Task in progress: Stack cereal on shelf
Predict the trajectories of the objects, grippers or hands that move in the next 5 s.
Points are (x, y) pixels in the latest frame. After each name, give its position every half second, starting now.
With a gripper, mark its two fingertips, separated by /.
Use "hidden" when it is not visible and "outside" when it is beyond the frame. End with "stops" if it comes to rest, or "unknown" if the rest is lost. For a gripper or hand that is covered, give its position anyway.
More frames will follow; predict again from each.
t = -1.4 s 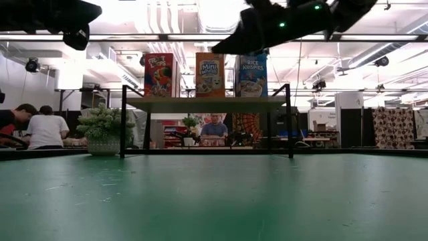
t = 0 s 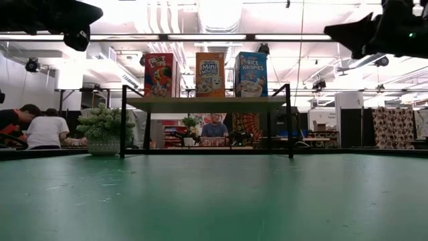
robot's right gripper: (320, 34)/(320, 34) (327, 36)/(327, 36) (329, 39)/(329, 39) (326, 55)/(326, 55) stops

